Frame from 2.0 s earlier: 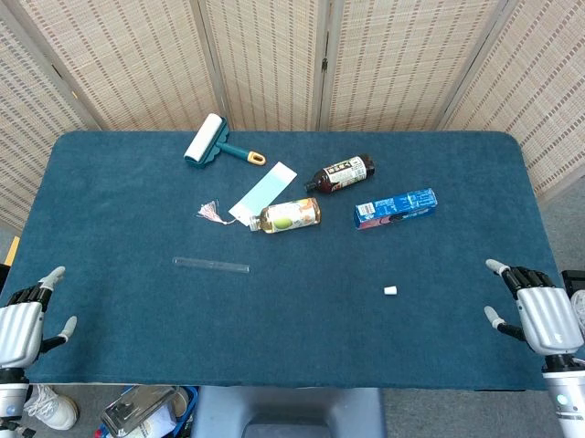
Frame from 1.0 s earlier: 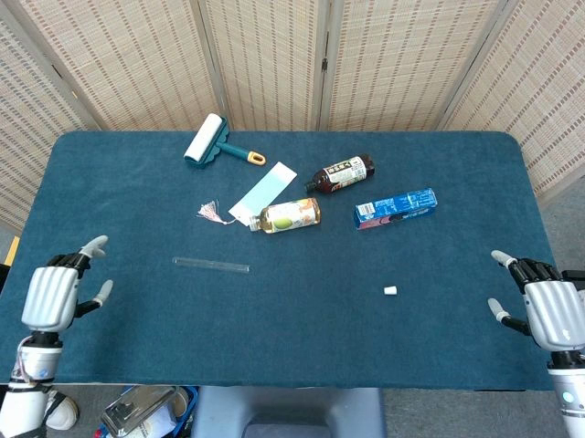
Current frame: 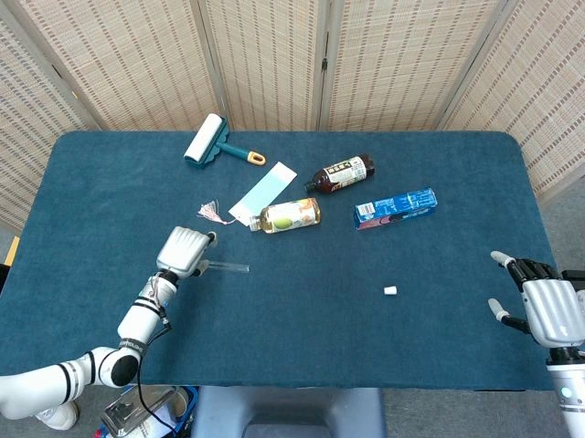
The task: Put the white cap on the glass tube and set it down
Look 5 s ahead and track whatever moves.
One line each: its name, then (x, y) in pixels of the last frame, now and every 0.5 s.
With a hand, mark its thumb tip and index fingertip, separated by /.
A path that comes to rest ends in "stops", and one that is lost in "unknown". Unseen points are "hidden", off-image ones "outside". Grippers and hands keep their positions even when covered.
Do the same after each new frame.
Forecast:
clear glass tube: (211, 265) (211, 265) (211, 265) (212, 265) (213, 266) (206, 262) (180, 266) (179, 274) (183, 279) stops
left robot hand: (207, 263)/(215, 244) (215, 268)/(221, 253) (218, 271)/(222, 258) (217, 271)/(221, 259) (218, 272)/(221, 260) (213, 267)/(215, 256) (189, 271)/(190, 259) (188, 280)/(190, 268) (192, 286)/(194, 274) stops
right robot hand: (490, 300)/(493, 254) (492, 299)/(495, 253) (495, 300)/(498, 253) (495, 300)/(498, 254) (495, 300)/(497, 254) (491, 298)/(492, 253) (464, 290)/(457, 246) (440, 294)/(430, 262) (424, 296)/(413, 287) (410, 294)/(399, 291) (397, 293)/(387, 292)

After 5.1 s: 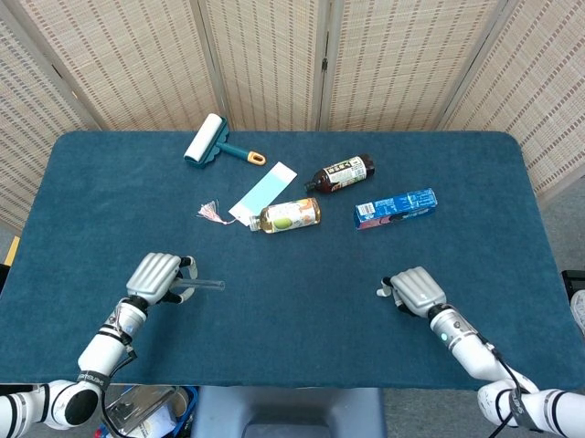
clear glass tube: (183, 283) (183, 283) (184, 283) (182, 284) (181, 287) (182, 288) (183, 288) (182, 288) (182, 288) (185, 277) (207, 263)
small white cap: (382, 292) (381, 291) (381, 290) (381, 290) (381, 290) (381, 290) (381, 290) (381, 290) (381, 290) (381, 277) (370, 249)
left robot hand: (193, 289)/(194, 277) (193, 289)/(194, 277) (194, 289)/(195, 277) (192, 290)/(193, 278) (190, 293)/(191, 281) (192, 295)/(193, 283) (193, 295)/(194, 283) (192, 295)/(193, 283) (192, 295)/(193, 283) (195, 283)/(196, 270) (217, 268)/(218, 255)
right robot hand: (394, 293)/(385, 293) (398, 293)/(387, 281) (406, 292)/(393, 262) (407, 297)/(390, 241) (396, 297)/(390, 281) (391, 297)/(385, 285) (386, 297)/(380, 284) (383, 296)/(377, 284) (382, 295)/(378, 284) (382, 282)/(378, 271) (373, 255)/(369, 243)

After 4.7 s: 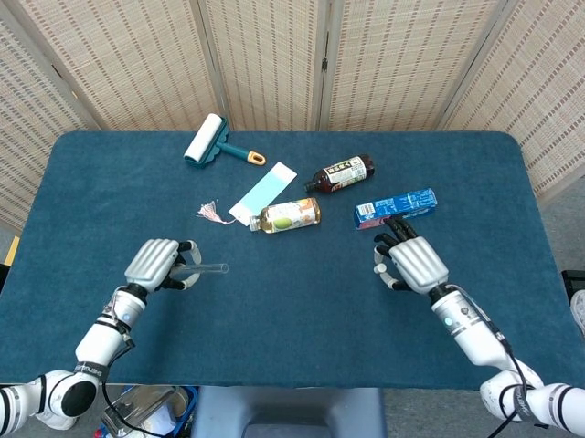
clear glass tube: (186, 269) (220, 259) (244, 258) (255, 255) (260, 255) (263, 255) (263, 256) (265, 255) (259, 255) (245, 257) (246, 261)
small white cap: (380, 268) (364, 236) (327, 229) (305, 238) (301, 240) (297, 241) (295, 241) (298, 245) (292, 249) (278, 263) (283, 272)
left robot hand: (197, 275)/(198, 262) (230, 264)/(230, 250) (253, 264)/(253, 250) (263, 260)/(263, 246) (267, 260)/(266, 247) (270, 260)/(269, 247) (272, 261)/(271, 248) (272, 261)/(271, 248) (262, 261)/(263, 248) (242, 263)/(245, 251) (247, 269)/(254, 255)
right robot hand: (382, 274)/(378, 262) (367, 243)/(362, 230) (331, 236)/(327, 222) (310, 245)/(304, 230) (305, 246)/(300, 232) (301, 247)/(296, 234) (298, 247)/(293, 234) (299, 255)/(295, 237) (310, 257)/(296, 213) (352, 248)/(339, 195) (367, 246)/(358, 192)

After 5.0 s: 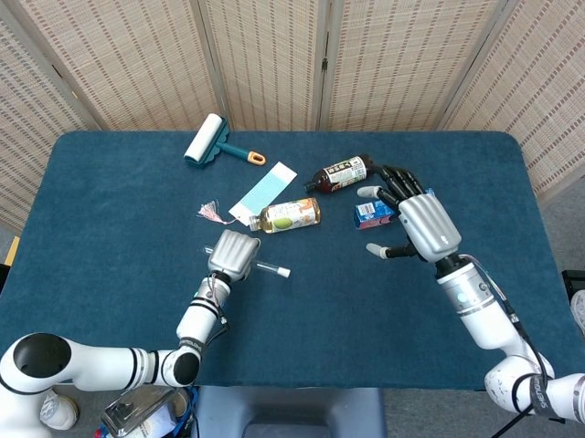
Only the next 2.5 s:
clear glass tube: (246, 261) (252, 267) stops
left robot hand: (247, 269)/(254, 255) (252, 275)/(259, 261) (255, 276)/(264, 258) (230, 269)/(239, 244) (138, 259)/(141, 230) (81, 289)/(78, 255)
right robot hand: (367, 246)/(358, 192) (373, 244)/(367, 185) (381, 242)/(376, 180) (410, 244)/(406, 188) (455, 265)/(452, 215) (486, 296)/(487, 247)

